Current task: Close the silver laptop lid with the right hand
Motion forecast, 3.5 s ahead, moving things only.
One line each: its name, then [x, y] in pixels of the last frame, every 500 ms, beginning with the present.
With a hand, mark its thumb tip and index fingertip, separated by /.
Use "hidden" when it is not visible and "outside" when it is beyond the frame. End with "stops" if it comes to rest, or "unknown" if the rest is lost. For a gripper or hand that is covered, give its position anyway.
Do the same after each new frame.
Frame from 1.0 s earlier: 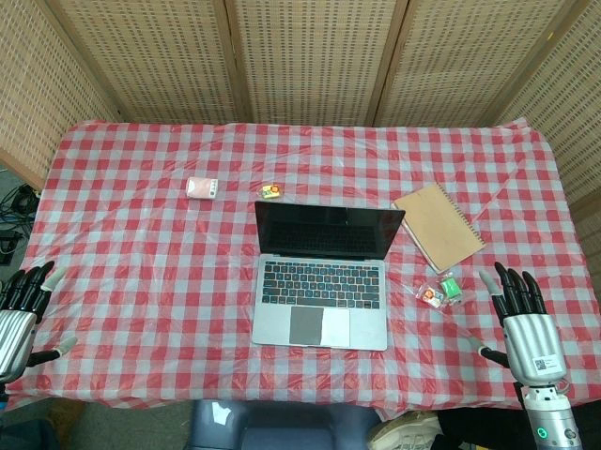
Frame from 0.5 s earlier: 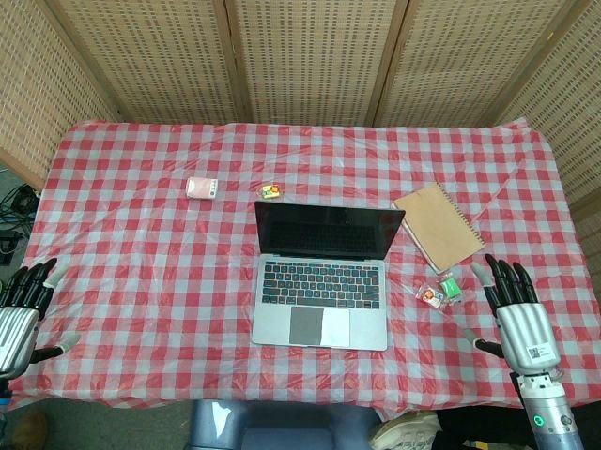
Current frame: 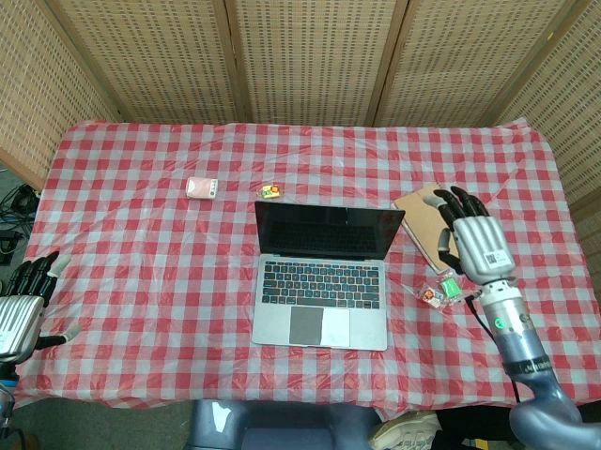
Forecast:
silver laptop: [324, 275] [324, 275] [323, 277] [322, 290] [320, 300] stops
right robot hand: [444, 232]/[424, 199] [384, 229]/[365, 201] [359, 232]/[339, 210] [356, 250]/[337, 234] [344, 296]/[326, 286] [345, 329]/[326, 318] [358, 338]/[334, 325] [400, 305]/[378, 261]

